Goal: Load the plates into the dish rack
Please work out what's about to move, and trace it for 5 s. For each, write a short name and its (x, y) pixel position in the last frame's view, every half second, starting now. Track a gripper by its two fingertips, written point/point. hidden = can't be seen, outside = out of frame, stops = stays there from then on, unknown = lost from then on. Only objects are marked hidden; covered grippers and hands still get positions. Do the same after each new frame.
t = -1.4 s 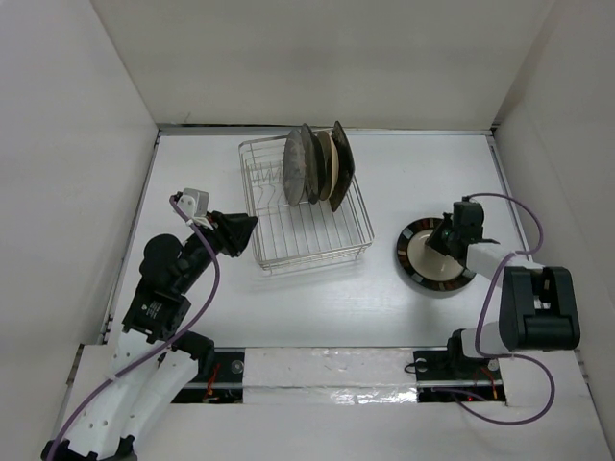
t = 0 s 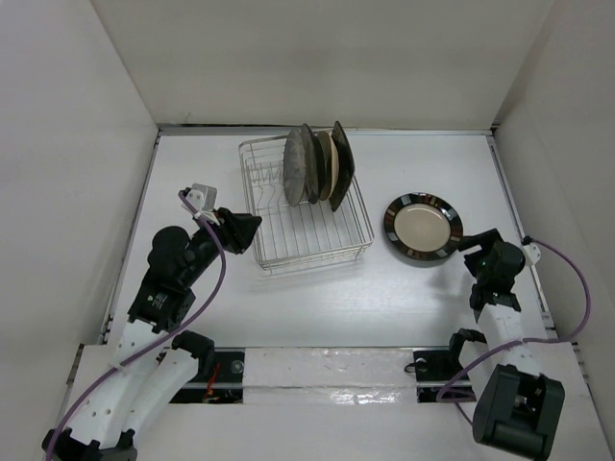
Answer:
cream plate with dark striped rim: (423, 227) (422, 226) (421, 213) (422, 176) (336, 131) (276, 146) (277, 152) (274, 163) (274, 169) stops
robot's left gripper: (253, 214)/(260, 216) (252, 214)/(259, 216) (253, 214)/(260, 216) (252, 213)/(259, 215) (236, 209)/(244, 211) (230, 209)/(238, 210) (232, 210)/(241, 211) (234, 210)/(242, 211) (234, 210)/(243, 211) (233, 209)/(244, 210) (230, 207)/(247, 208)
robot's right gripper: (462, 236)/(475, 257) (443, 231)/(452, 248) (438, 236)/(438, 236) (453, 184)/(453, 184) (323, 110)/(323, 110) (300, 142)/(300, 142) (296, 145)/(296, 145) (289, 155)/(289, 155) (272, 169)/(281, 168) (260, 168)/(293, 164) (381, 166)/(414, 171)

